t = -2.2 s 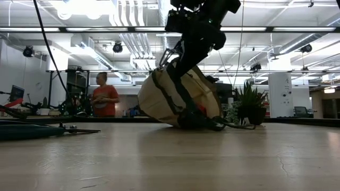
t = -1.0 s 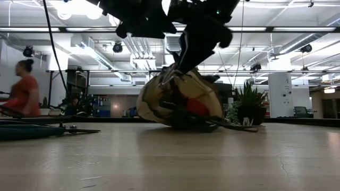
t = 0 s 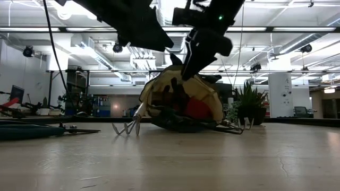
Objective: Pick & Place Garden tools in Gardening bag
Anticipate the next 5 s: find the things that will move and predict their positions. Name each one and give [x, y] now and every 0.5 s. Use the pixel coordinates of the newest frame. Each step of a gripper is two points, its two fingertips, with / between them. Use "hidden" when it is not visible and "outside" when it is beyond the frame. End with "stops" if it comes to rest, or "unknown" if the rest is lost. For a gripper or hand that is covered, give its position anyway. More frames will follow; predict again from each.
wooden-handled hand rake: [134, 117] [134, 117] [134, 117] [134, 117] [126, 119] [124, 119] [121, 120] [117, 122] [115, 125] [113, 127] [110, 129]
wooden-handled hand rake: [234, 123] [234, 123] [234, 123] [234, 123] [231, 123] [231, 123] [234, 122] [238, 120] [248, 122] [258, 125] [269, 128]
robot's left gripper: [163, 48]/[171, 45] [163, 51]/[170, 53] [171, 63]/[178, 66] [171, 64]/[179, 66] [170, 67]/[177, 68] [171, 67]/[178, 68] [171, 68]/[178, 68] [169, 59]/[176, 58] [166, 54]/[173, 52] [162, 33]/[168, 28] [155, 20]/[159, 13]
robot's right gripper: [184, 79]/[183, 75] [201, 89]/[198, 85] [196, 108]/[195, 100] [192, 113]/[192, 106] [184, 124]/[184, 117] [186, 122]/[186, 118] [186, 122]/[186, 122] [191, 110]/[191, 110] [190, 92]/[190, 92] [194, 78]/[194, 78] [189, 59]/[189, 59]

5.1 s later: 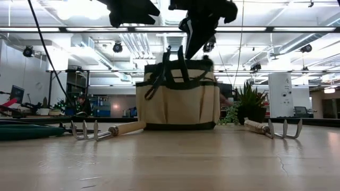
beige and green gardening bag: [178, 94] [187, 92] stops
green-handled garden shears: [42, 131] [42, 131] [42, 131] [42, 131] [42, 131] [42, 131] [43, 131] [46, 132] [49, 134] [45, 133] [48, 128]
robot's left gripper: [154, 22]/[158, 14] [154, 26]/[159, 18] [161, 33]/[164, 27] [157, 51]/[159, 49] [111, 78]/[111, 74] [44, 91]/[27, 87] [40, 102]/[3, 111] [53, 120]/[15, 136] [57, 131]/[43, 138] [29, 136]/[27, 138] [30, 134]/[28, 135]
robot's right gripper: [188, 59]/[188, 59] [194, 68]/[194, 68] [186, 68]/[186, 68] [189, 67]/[189, 67] [208, 62]/[207, 63] [219, 58]/[217, 59] [219, 55]/[217, 56] [217, 55]/[215, 56] [216, 57]/[215, 58] [218, 61]/[217, 62] [220, 60]/[219, 60]

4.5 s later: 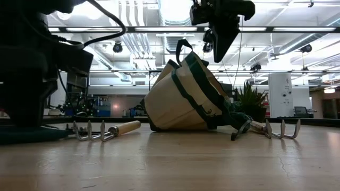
green-handled garden shears: [45, 133] [48, 128] [80, 95] [105, 54] [114, 43] [120, 43] [123, 38] [126, 37] [141, 45] [165, 7] [184, 14]
robot's left gripper: [29, 136]/[27, 138] [30, 134]/[28, 135] [85, 92]/[86, 92] [106, 57]/[108, 54] [116, 49]/[118, 46] [120, 49]/[123, 45] [125, 44]/[127, 41] [126, 43]/[129, 38] [124, 20]/[127, 12] [128, 19]/[131, 17] [138, 11]/[141, 7]
robot's right gripper: [218, 61]/[217, 62] [220, 60]/[219, 60] [207, 26]/[206, 27] [178, 25]/[177, 25] [144, 16]/[143, 14] [119, 34]/[114, 16] [117, 41]/[113, 27] [119, 37]/[118, 32] [129, 27]/[128, 24] outside outside

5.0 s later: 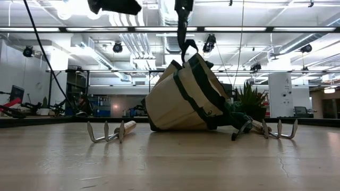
beige and green gardening bag: [188, 94] [189, 94] [191, 95] [194, 96] [198, 97] [200, 97] [202, 99] [203, 100] stops
green-handled garden shears: [184, 13] [182, 28] [180, 35] [181, 41] [181, 46] [182, 49] [182, 53] [181, 57] [176, 59] [174, 62] [175, 64]
robot's left gripper: [137, 12]/[140, 8] [154, 7]/[157, 1] [169, 20]/[173, 17] [163, 18]/[166, 17] [174, 24]/[178, 24] [168, 24]/[174, 25] [180, 28]/[185, 27] [177, 37]/[181, 38] [175, 42]/[177, 43] [174, 49]/[174, 50] [176, 53]/[175, 55]
robot's right gripper: outside [181, 1]/[180, 0] [177, 17]/[176, 16] [177, 20]/[176, 20] [177, 27]/[176, 26] [177, 29]/[177, 28] [178, 36]/[177, 35] [177, 38]/[177, 37] [178, 38]/[177, 36] [190, 19]/[187, 20] [202, 57]/[198, 59]

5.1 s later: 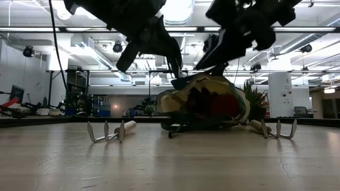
beige and green gardening bag: [203, 102] [205, 104] [206, 105] [207, 106] stops
green-handled garden shears: [175, 65] [177, 67] [178, 70] [179, 71] stops
robot's right gripper: [202, 67]/[198, 68] [202, 98]/[200, 94] [205, 123]/[204, 113] [203, 114]/[204, 109] [206, 114]/[207, 110] [206, 121]/[207, 116] [207, 118]/[207, 118] [207, 95]/[207, 95] [209, 115]/[209, 112] [207, 121]/[209, 110] [204, 118]/[205, 110]

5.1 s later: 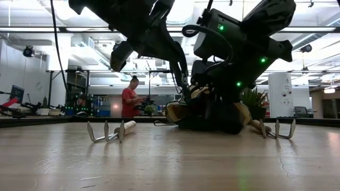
beige and green gardening bag: [208, 108] [208, 108] [211, 105] [220, 94] [225, 86] [226, 80] [241, 83] [249, 86] [248, 86] [246, 85] [243, 84]
wooden-handled hand rake: [270, 129] [270, 129] [270, 129] [278, 131] [291, 134] [285, 134] stops
green-handled garden shears: [181, 72] [181, 72] [182, 71] [189, 51] [189, 36] [188, 22] [191, 28] [192, 34] [189, 44] [185, 35] [182, 41]
robot's left gripper: [180, 56]/[178, 58] [180, 55]/[178, 58] [180, 55]/[178, 58] [188, 34]/[186, 37] [191, 18]/[190, 20] outside outside [194, 13]/[193, 12] [190, 21]/[188, 21] [184, 13]/[182, 13] [185, 14]/[183, 13]
robot's right gripper: [204, 118]/[205, 111] [205, 116]/[205, 114] [208, 109]/[208, 109] [214, 72]/[214, 72] [227, 46]/[227, 46] [240, 34]/[240, 34] [258, 51]/[258, 51] stops

